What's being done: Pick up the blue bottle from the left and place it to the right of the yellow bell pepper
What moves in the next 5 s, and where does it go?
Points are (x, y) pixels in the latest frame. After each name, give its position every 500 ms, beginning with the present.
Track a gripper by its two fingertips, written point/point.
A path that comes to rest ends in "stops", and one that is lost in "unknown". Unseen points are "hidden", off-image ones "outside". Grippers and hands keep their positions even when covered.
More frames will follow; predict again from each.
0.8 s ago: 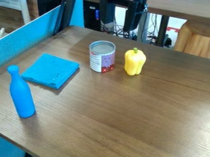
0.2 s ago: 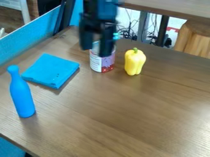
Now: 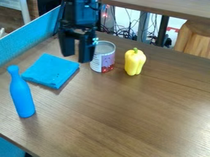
blue bottle: (22, 93) (22, 93) (22, 93) (22, 93) (22, 93) (24, 94) (27, 96) (41, 94) (95, 79) (130, 63) (150, 60)
black robot gripper: (68, 55)/(85, 61) (38, 65)/(50, 79) (28, 68)/(41, 85) (21, 68)/(34, 86) (12, 68)/(25, 84) (11, 69)/(22, 83) (16, 72)/(24, 82) (31, 71)/(36, 78) (84, 56)/(90, 62) (120, 43)/(127, 47) (143, 41)/(150, 45)

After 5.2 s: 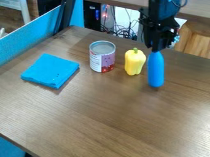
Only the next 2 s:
blue bottle: (156, 65) (158, 69) stops
black robot gripper: (150, 46)/(158, 50) (151, 49)/(162, 56) (148, 47)/(164, 60) (120, 15)/(142, 23) (109, 7)/(131, 14)

